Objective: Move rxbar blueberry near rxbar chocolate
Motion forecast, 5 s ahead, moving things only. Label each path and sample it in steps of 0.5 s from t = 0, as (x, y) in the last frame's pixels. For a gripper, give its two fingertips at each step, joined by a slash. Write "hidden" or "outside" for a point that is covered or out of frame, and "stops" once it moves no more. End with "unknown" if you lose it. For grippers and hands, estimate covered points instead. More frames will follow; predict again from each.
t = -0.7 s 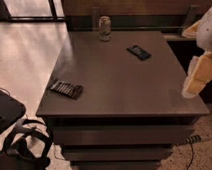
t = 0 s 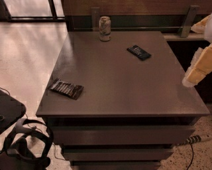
robot gripper: (186, 84)/(192, 29) (179, 74)/(191, 29) (172, 64)/(190, 29) (165, 57)/(188, 30) (160, 57)/(181, 32) (152, 53)/(173, 33) (143, 52)/(165, 35) (135, 53)/(157, 39) (131, 56)/(153, 43) (129, 57)/(150, 45) (129, 55)/(146, 45)

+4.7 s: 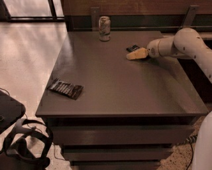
dark blue rxbar blueberry bar: (139, 53) (139, 52) (139, 52) (140, 49) (143, 42) (148, 40) (149, 41) (142, 44) (133, 46) (117, 48) (107, 50)
robot gripper: (128, 57)/(149, 45) (130, 55)/(145, 45) (132, 52)/(141, 46) (134, 48)/(140, 44) (136, 42)/(142, 37) (140, 40)/(145, 34) (141, 41)/(146, 34) (134, 45)/(138, 36) (125, 48)/(128, 38) (108, 50)/(112, 39) (97, 52)/(101, 41)

